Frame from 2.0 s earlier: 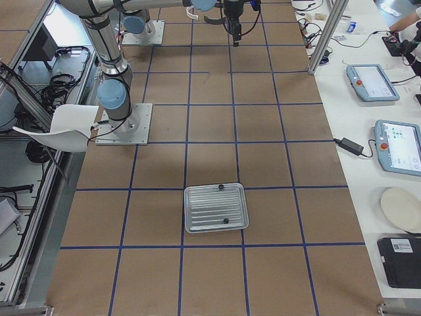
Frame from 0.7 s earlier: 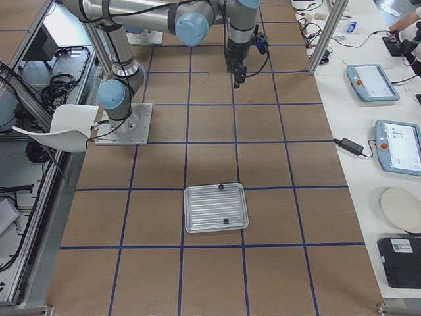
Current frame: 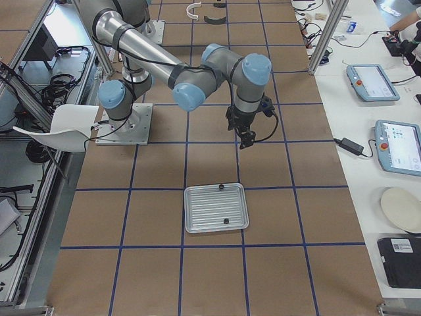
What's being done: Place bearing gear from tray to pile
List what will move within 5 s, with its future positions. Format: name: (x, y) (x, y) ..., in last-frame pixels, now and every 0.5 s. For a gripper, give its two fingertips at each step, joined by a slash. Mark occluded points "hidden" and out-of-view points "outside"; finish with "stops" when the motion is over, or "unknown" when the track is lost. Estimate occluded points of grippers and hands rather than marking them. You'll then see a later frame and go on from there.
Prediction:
small black bearing gear: (226, 221) (226, 221) (226, 221) (226, 221) (226, 221) (226, 221) (226, 221) (227, 218) (228, 215) (229, 211) (232, 172)
robot's right gripper: (230, 136)/(242, 154) (227, 177)/(244, 192) (221, 201)/(242, 209) (220, 210)/(241, 215) (217, 215)/(238, 218) (216, 218)/(234, 220) (218, 220)/(232, 222) (221, 221)/(229, 222) (222, 222)/(227, 222) (226, 213)/(232, 214) (239, 170)/(243, 173)

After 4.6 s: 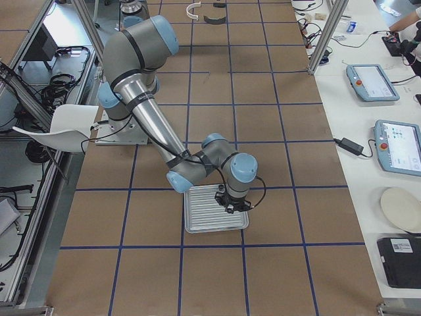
small black bearing gear: (230, 211) (233, 162) (236, 113) (236, 77) (228, 70) (221, 64) (218, 62) stops
robot's left gripper: outside/(219, 0) outside/(219, 0) outside/(219, 0) outside/(219, 0) outside outside/(220, 0) outside/(223, 8) (222, 19)/(223, 27) (222, 36)/(223, 45) (221, 46)/(223, 55) (219, 52)/(220, 61)
robot's right gripper: (228, 206)/(233, 208) (241, 159)/(246, 162) (249, 111)/(252, 114) (235, 72)/(236, 75) (219, 57)/(220, 60) (221, 51)/(224, 60) (238, 66)/(244, 79) (241, 104)/(251, 118) (228, 144)/(245, 156) (221, 174)/(241, 182) (219, 185)/(239, 188)

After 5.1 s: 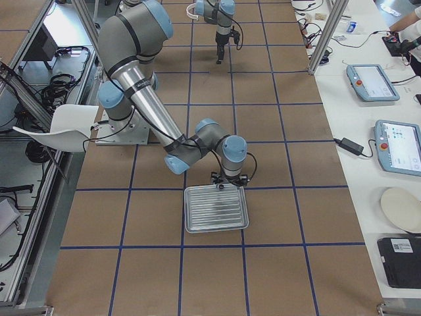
small black bearing gear: (218, 62) (218, 62) (218, 62) (220, 57) (229, 42) (231, 19) hidden hidden hidden hidden hidden
small black bearing gear: (221, 187) (221, 187) (221, 187) (223, 187) (224, 184) (234, 158) (236, 122) (227, 88) (220, 67) (216, 65) (211, 64)
robot's left gripper: (219, 53)/(219, 62) (218, 57)/(219, 64) (218, 57)/(218, 62) (218, 58)/(219, 60) (227, 45)/(227, 47) (234, 17)/(234, 19) (227, 0)/(227, 2) (221, 2)/(222, 4) (218, 9)/(218, 11) (215, 12)/(215, 14) (215, 12)/(215, 14)
robot's right gripper: (218, 186)/(237, 188) (216, 187)/(234, 188) (216, 188)/(232, 188) (220, 189)/(226, 189) (221, 188)/(227, 189) (229, 164)/(234, 165) (241, 120)/(245, 122) (232, 80)/(234, 82) (216, 60)/(218, 62) (213, 54)/(215, 59) (227, 43)/(230, 53)

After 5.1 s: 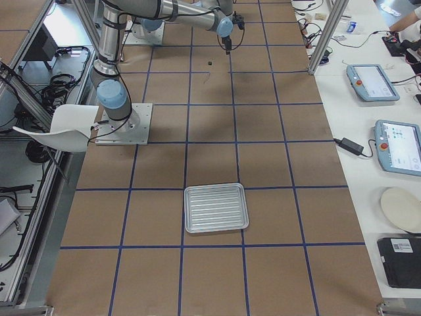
robot's left gripper: (216, 10)/(216, 14) (226, 3)/(226, 9) (236, 5)/(234, 12) (231, 23)/(229, 32) (221, 42)/(220, 51) (214, 53)/(213, 61) (212, 56)/(212, 63) stops
robot's right gripper: (233, 43)/(237, 53) (245, 45)/(250, 57) (228, 39)/(231, 52) (227, 39)/(231, 52) (229, 38)/(230, 51) (229, 39)/(230, 52) (228, 39)/(230, 53) (226, 41)/(228, 54) stops

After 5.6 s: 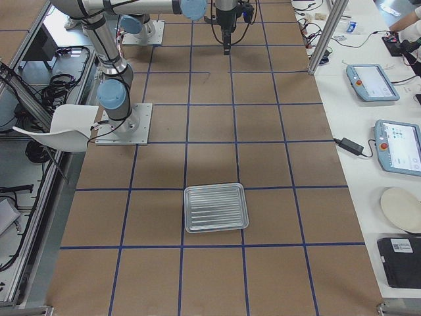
robot's left gripper: (226, 38)/(227, 40) (230, 11)/(230, 12) outside/(222, 1) (216, 4)/(216, 5) (214, 7)/(214, 9) (213, 9)/(213, 11) (213, 10)/(213, 12) (213, 10)/(213, 12) (217, 2)/(217, 7) outside outside

